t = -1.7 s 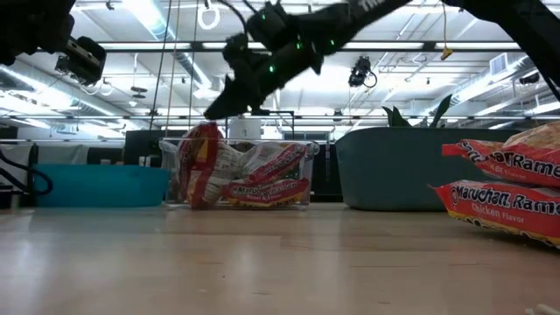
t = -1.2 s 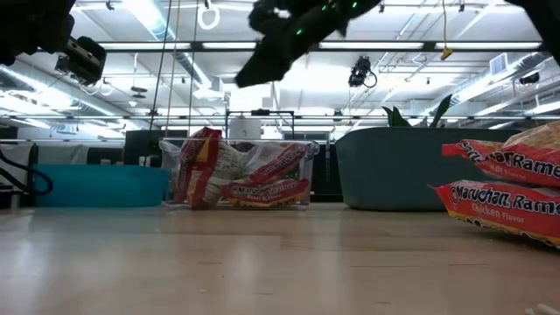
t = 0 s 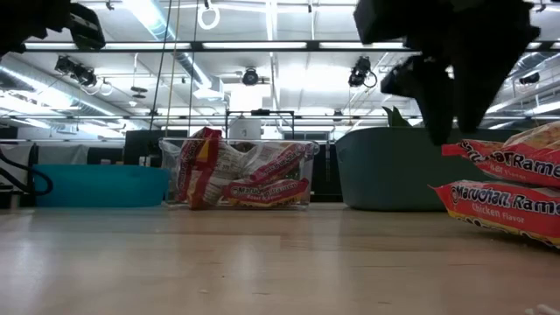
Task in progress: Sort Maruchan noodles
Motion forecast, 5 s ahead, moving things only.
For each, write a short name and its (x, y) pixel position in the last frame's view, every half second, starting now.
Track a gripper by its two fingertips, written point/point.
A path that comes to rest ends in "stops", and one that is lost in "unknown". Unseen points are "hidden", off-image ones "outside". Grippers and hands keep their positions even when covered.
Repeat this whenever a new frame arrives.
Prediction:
red chicken ramen packet: (521, 156) (516, 147) (484, 136) (382, 54) (382, 131) hidden hidden hidden hidden hidden hidden
robot's right gripper: (472, 133)/(443, 145) (480, 168)/(467, 171) (423, 106)/(422, 106) (375, 36)/(375, 36) (370, 105)/(370, 105) (386, 148)/(386, 148) (392, 105)/(394, 110) (424, 88)/(413, 97) (430, 164)/(426, 167) (455, 186)/(447, 184) (468, 207)/(462, 204)

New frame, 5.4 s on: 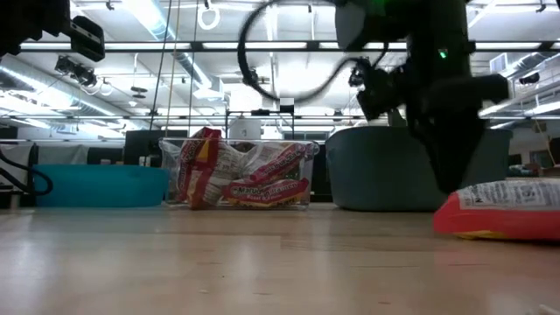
red chicken ramen packet: (509, 210) (507, 211) (505, 211) (502, 210) (499, 210) (497, 210) (486, 166) (426, 90) (420, 98) (431, 128) (435, 150)
robot's right gripper: (452, 195)/(448, 193) (457, 187)/(450, 184) (538, 159)/(508, 159) outside outside outside (542, 151)/(541, 151) (449, 53)/(449, 53) (428, 60)/(428, 60) (455, 102)/(455, 102) (462, 129)/(460, 127)

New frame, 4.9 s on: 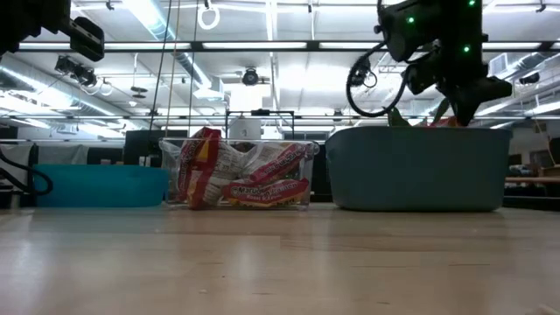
blue soy sauce ramen packet: hidden hidden hidden hidden hidden hidden hidden hidden (532, 152) (395, 111) (309, 78)
robot's left gripper: outside outside outside outside outside outside outside outside outside (224, 40)/(217, 8) (245, 15)/outside
robot's right gripper: (465, 125)/(464, 124) (430, 128)/(425, 125) (405, 44)/(401, 51) (475, 53)/(461, 62) outside outside outside outside (489, 125)/(488, 125) (351, 64)/(350, 64) (298, 18)/(299, 18)

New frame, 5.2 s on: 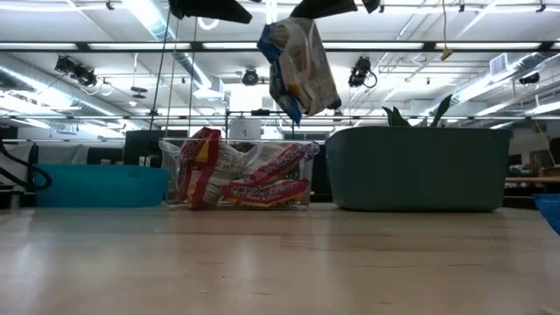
blue soy sauce ramen packet: (298, 68) (296, 67) (297, 58) (295, 53) (294, 50) (290, 50) (275, 86) (227, 192) (227, 192) (227, 189) (224, 177)
robot's left gripper: (250, 17)/outside (263, 37)/(281, 14) (275, 64)/(294, 43) (275, 65)/(292, 44) (276, 59)/(288, 41) (270, 48)/(276, 36) (268, 50)/(274, 40) (254, 65)/(256, 51) (261, 120)/(268, 119) (264, 163)/(269, 173) (254, 173)/(255, 176)
robot's right gripper: (296, 19)/(296, 19) (293, 19)/(293, 19) outside outside outside outside outside outside (363, 37)/(360, 50) stops

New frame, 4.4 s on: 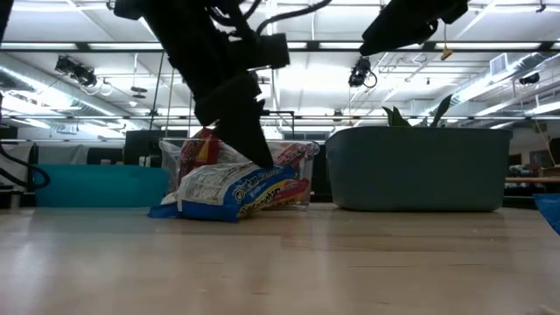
blue soy sauce ramen packet: (227, 192) (224, 179) (221, 167) (157, 74) (115, 118) (105, 144) (124, 147) (123, 151) (117, 160) (113, 172) (108, 184)
robot's left gripper: (268, 159)/(274, 169) (255, 173)/(256, 177) (245, 137)/(245, 137) (178, 50)/(178, 50) (140, 101)/(140, 101) (126, 135)/(127, 135) (134, 137)/(134, 137) (132, 136)/(133, 136) (130, 150)/(132, 150) (129, 144)/(146, 141) (196, 107)/(202, 103)
robot's right gripper: (364, 42)/(360, 54) (362, 39)/(359, 52) (363, 40)/(360, 52) (364, 52)/(361, 63) (357, 46)/(354, 57) (354, 44)/(350, 54) (327, 37)/(320, 45) (341, 34)/(322, 45) (360, 57)/(336, 67) (359, 58)/(335, 67) (373, 39)/(355, 51)

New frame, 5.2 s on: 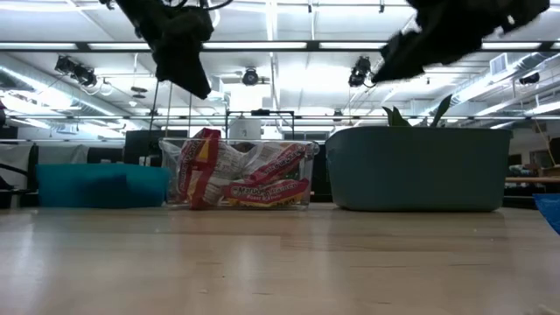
blue soy sauce ramen packet: (555, 214) (555, 214) (555, 214) (552, 216) (554, 214) (554, 213) (548, 208) (515, 168) (412, 145) (310, 147) (296, 147)
robot's left gripper: (206, 97)/(210, 92) (222, 41)/(220, 27) (217, 32)/(213, 13) (213, 38)/(206, 13) (224, 46)/(219, 20) (220, 56)/(214, 31) (222, 55)/(217, 29) (276, 48)/(279, 15) (298, 58)/(316, 3) (291, 77)/(312, 38) (298, 107)/(321, 79)
robot's right gripper: (390, 67)/(370, 78) (505, 109)/(452, 126) outside outside outside outside outside (454, 145)/(453, 145) (361, 55)/(361, 55) (354, 81)/(354, 81) (342, 77)/(342, 77)

